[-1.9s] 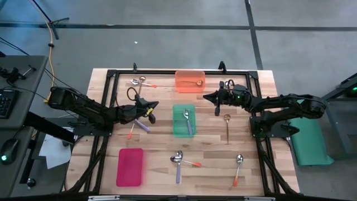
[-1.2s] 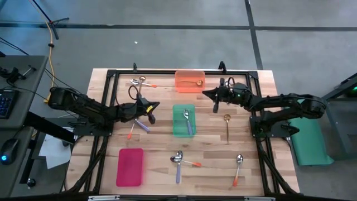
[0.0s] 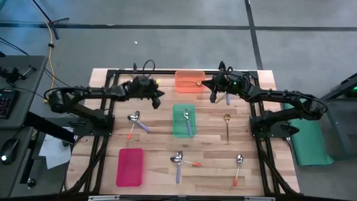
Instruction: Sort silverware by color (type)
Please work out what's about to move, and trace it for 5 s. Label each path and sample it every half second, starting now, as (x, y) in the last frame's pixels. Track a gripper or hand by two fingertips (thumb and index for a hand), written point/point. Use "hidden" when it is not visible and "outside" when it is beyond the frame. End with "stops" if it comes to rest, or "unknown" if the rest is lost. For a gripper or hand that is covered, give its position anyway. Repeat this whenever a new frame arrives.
hand on the left: outside outside (132, 199)/(130, 190) (136, 196)/(132, 186) (135, 195)/(132, 184) (135, 194)/(131, 183) (135, 193)/(132, 182) (137, 195)/(135, 184) (139, 197)/(137, 187) outside outside
robot's left gripper: (164, 92)/(164, 92) (154, 79)/(154, 79) (154, 83)/(154, 85) (151, 83)/(151, 86) (150, 82)/(151, 84) (150, 82)/(151, 85) (151, 82)/(151, 85) (154, 83)/(154, 86) (155, 84)/(155, 87) (154, 80)/(154, 80) (153, 85)/(153, 85)

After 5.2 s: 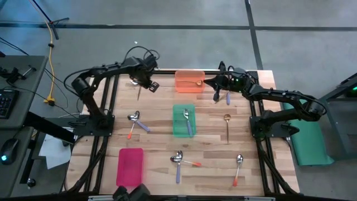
robot's left gripper: (147, 88)/(148, 88) (145, 84)/(145, 84) (142, 83)/(142, 83) (141, 81)/(141, 81) (142, 83)/(142, 83) (146, 82)/(146, 82) (151, 82)/(151, 84) (147, 82)/(147, 85) stops

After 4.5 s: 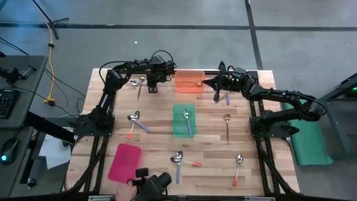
silver spoon with orange handle: (143, 84) (144, 84) (144, 84) (151, 86) (160, 89) (164, 91) (165, 91) (165, 91) (166, 90) (163, 90) (157, 108)
hand on the left: (136, 190)/(131, 181) (137, 192)/(131, 183) (137, 194)/(132, 185) outside outside (146, 200)/(142, 196) (148, 197)/(144, 192) (151, 193)/(147, 186) (149, 195)/(145, 189) (147, 200)/(142, 197) outside
robot's left gripper: (147, 82)/(147, 85) (146, 82)/(146, 82) (148, 81)/(148, 81) (151, 81)/(151, 81) (154, 83)/(154, 83) (159, 87)/(159, 87) (164, 88)/(164, 91) (165, 87)/(164, 91) (163, 90)/(163, 90) (160, 89)/(160, 89) (159, 106)/(159, 106)

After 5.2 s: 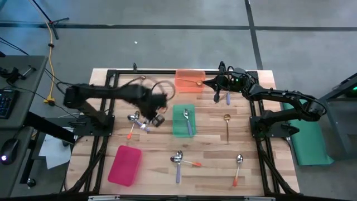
silver spoon with orange handle: (153, 118) hidden hidden hidden hidden (130, 169) hidden hidden (129, 168) stops
robot's left gripper: (152, 118)/(152, 118) (140, 150)/(140, 150) (131, 170)/(131, 170) (125, 167)/(125, 167) (136, 167)/(136, 167) (131, 172)/(131, 172) (131, 171)/(131, 171) (130, 169)/(130, 169) (131, 168)/(133, 170) (150, 143)/(150, 143) (172, 114)/(172, 114)

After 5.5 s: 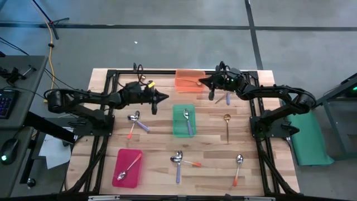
gold spoon: (225, 94) (225, 94) (225, 94) (225, 94) hidden hidden (225, 94) (226, 94) (226, 95) (218, 94) (201, 85)
robot's left gripper: (169, 97)/(169, 97) (169, 98)/(169, 98) (168, 100)/(168, 100) (159, 104)/(159, 104) (158, 102)/(158, 102) (158, 98)/(158, 98) stops
robot's right gripper: (199, 80)/(199, 80) (195, 84)/(195, 83) (194, 93)/(196, 90) (195, 98)/(196, 96) (208, 92)/(209, 90) (219, 93)/(220, 90) (224, 98)/(224, 93) (225, 97)/(224, 94) (225, 95)/(225, 95) (216, 94)/(216, 94) (192, 76)/(192, 76)

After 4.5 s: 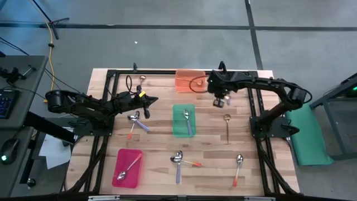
gold spoon: (218, 94) (201, 85) (191, 81) (191, 82) (191, 82) hidden hidden (191, 82) stops
hand on the right: outside outside (209, 196)/(211, 187) (206, 197)/(209, 188) (197, 200)/(201, 194) outside outside outside outside outside outside
robot's left gripper: (158, 98)/(158, 98) (158, 98)/(158, 98) (158, 98)/(158, 98) (158, 98)/(158, 98) (158, 99)/(158, 99) (159, 103)/(159, 103) (159, 115)/(159, 115) (145, 120)/(145, 122) (143, 122)/(142, 126) stops
robot's right gripper: (216, 94)/(216, 94) (192, 76)/(192, 76) (191, 78)/(191, 78) (191, 80)/(192, 77) (183, 74)/(183, 74) (180, 84)/(180, 84) (200, 94)/(200, 94) (210, 99)/(210, 99) stops

